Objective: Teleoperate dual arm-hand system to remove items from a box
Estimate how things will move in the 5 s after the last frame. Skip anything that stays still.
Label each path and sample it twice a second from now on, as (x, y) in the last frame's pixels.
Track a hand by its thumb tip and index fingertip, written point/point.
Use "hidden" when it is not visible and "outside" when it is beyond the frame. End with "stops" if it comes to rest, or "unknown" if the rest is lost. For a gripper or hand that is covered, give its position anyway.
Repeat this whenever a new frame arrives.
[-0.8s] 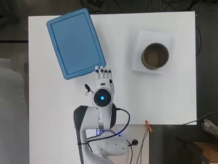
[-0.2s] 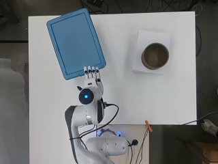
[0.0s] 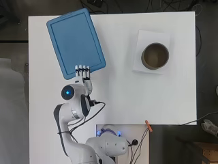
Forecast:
blue plastic lid: (76, 44) (77, 43) (74, 41) (59, 40) (35, 73) (34, 97) (52, 101) (60, 104) stops
white five-fingered robot hand: (87, 78)/(88, 67) (86, 69)/(89, 62) (76, 64)/(80, 60) (60, 60)/(62, 56) (40, 76)/(35, 73) (33, 95)/(23, 92) (38, 89)/(28, 82) (54, 69)/(52, 60) (66, 59)/(68, 51) (71, 57)/(73, 50) (76, 55)/(78, 49)

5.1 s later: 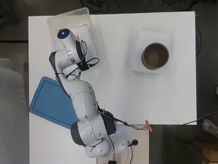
red and white snack packet: hidden (102, 69) (126, 62) (150, 59) (161, 61) (160, 60) (158, 59) (156, 58) stops
white five-fingered robot hand: (77, 55)/(79, 49) (99, 65)/(102, 60) (130, 63)/(131, 58) (151, 60)/(151, 54) (163, 62)/(162, 57) (146, 57)/(144, 50) (128, 51)/(126, 43) (111, 46)/(108, 36) (106, 53)/(103, 44) (107, 52)/(107, 42) (112, 42)/(111, 30)

